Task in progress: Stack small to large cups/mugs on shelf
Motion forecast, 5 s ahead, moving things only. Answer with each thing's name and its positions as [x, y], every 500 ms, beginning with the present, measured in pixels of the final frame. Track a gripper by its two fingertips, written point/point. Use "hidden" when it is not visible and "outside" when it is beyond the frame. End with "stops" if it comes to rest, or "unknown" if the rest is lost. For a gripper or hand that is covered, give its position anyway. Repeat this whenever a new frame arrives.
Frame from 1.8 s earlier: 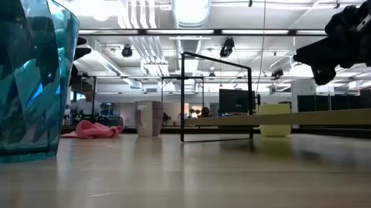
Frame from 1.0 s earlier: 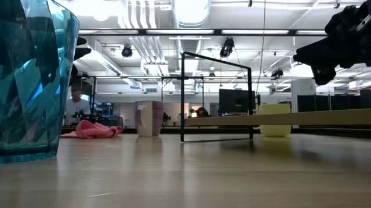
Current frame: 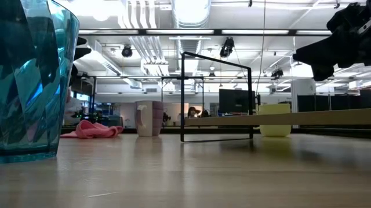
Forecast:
robot's left gripper: [88, 55]/[84, 48] [88, 55]/[84, 48] [95, 42]/[92, 35] outside outside outside stops
robot's right gripper: [299, 58]/[296, 61] [296, 40]/[294, 45] [293, 41]/[292, 46] outside [309, 8]/[308, 12] [319, 19]/[316, 23] [300, 49]/[299, 50] [279, 85]/[280, 86] [273, 108]/[274, 108] [260, 95]/[262, 96] [267, 108]/[268, 107]

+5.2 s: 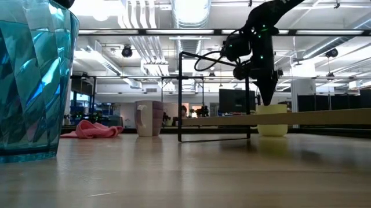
yellow mug: [271, 120] [271, 120] [277, 113] [265, 73] [254, 45] [245, 53] [232, 70] [229, 90] [228, 91] [233, 92] [233, 92]
robot's right gripper: [268, 110]/[269, 109] [272, 115]/[273, 114] [279, 110]/[279, 110] [266, 65]/[266, 65] [262, 36]/[262, 36] [257, 46]/[257, 46] [243, 65]/[243, 65] [241, 86]/[241, 86] [242, 86]/[241, 87] [243, 84]/[242, 85] [238, 35]/[237, 37]

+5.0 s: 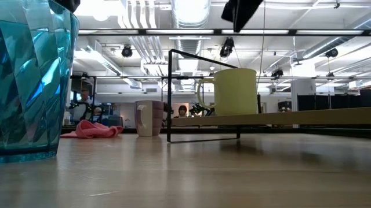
purple and white mug: [149, 118] [149, 118] [149, 118] [149, 118] [149, 118] [149, 118] [149, 118] [150, 117] [150, 115] [146, 98] [152, 40]
robot's left gripper: outside outside [139, 11]/[141, 7] [156, 57]/[159, 56] [168, 84]/[172, 83] [161, 92]/[165, 92] [160, 100]/[164, 100] [165, 109]/[169, 110] [167, 109]/[167, 109] [159, 94]/[159, 94] [157, 30]/[157, 30]
robot's right gripper: [238, 35]/[237, 37] [239, 14]/[237, 16] [243, 20]/[242, 22] [247, 13]/[249, 15] [248, 16]/[251, 17] [250, 22]/[252, 23] [252, 27]/[254, 28] stops

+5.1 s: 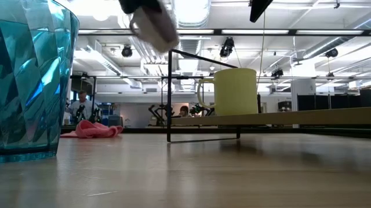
purple and white mug: [154, 27] [199, 0] [248, 0] [274, 19] [283, 46] [283, 57] [282, 64] [282, 67] [288, 66] stops
robot's left gripper: [162, 13]/[162, 12] outside outside outside [292, 20]/[293, 19] [294, 38]/[294, 37] [293, 40]/[294, 39] [293, 46]/[293, 45] [300, 40]/[300, 39] [302, 40]/[302, 39] [304, 40]/[305, 39]
robot's right gripper: [254, 25]/[255, 25] [254, 24]/[255, 25] [260, 15]/[261, 16] [268, 6]/[269, 7] [272, 10]/[273, 11] [278, 20]/[278, 21] [316, 28]/[316, 32] [332, 31]/[332, 37] [349, 47]/[349, 55] [333, 69]/[333, 70] [328, 79]/[328, 79]

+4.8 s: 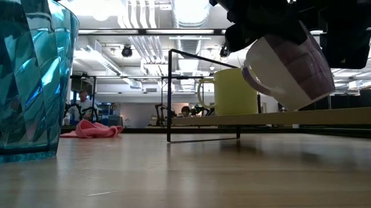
purple and white mug: [288, 66] [286, 66] [286, 66] [288, 67] [289, 68] [294, 66] [301, 64] [305, 64] stops
robot's left gripper: [304, 38]/[305, 37] [305, 40]/[307, 38] [309, 37]/[316, 29] [310, 45]/[316, 38] [312, 46]/[319, 39] [321, 36]/[328, 27] [335, 18]/[344, 7] outside outside outside [324, 6]/[324, 6]
robot's right gripper: [329, 74]/[329, 74] [327, 85]/[327, 85] [325, 84]/[325, 84] [325, 80]/[325, 80] [335, 66]/[335, 66] [328, 59]/[328, 59] [327, 59]/[327, 59] [323, 51]/[323, 51] [302, 17]/[302, 17] [291, 25]/[291, 25] [290, 15]/[290, 15]

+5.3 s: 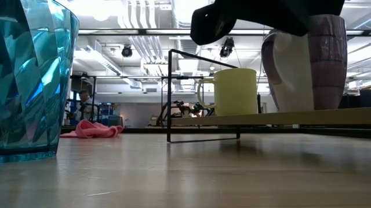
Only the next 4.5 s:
robot's left gripper: [311, 30]/[311, 30] [295, 51]/[295, 51] [289, 59]/[289, 59] [296, 50]/[296, 50] outside outside outside outside outside [45, 25]/[51, 19]
robot's right gripper: [295, 23]/[295, 23] [296, 44]/[296, 44] [305, 55]/[305, 55] [305, 55]/[305, 55] outside outside outside outside outside outside

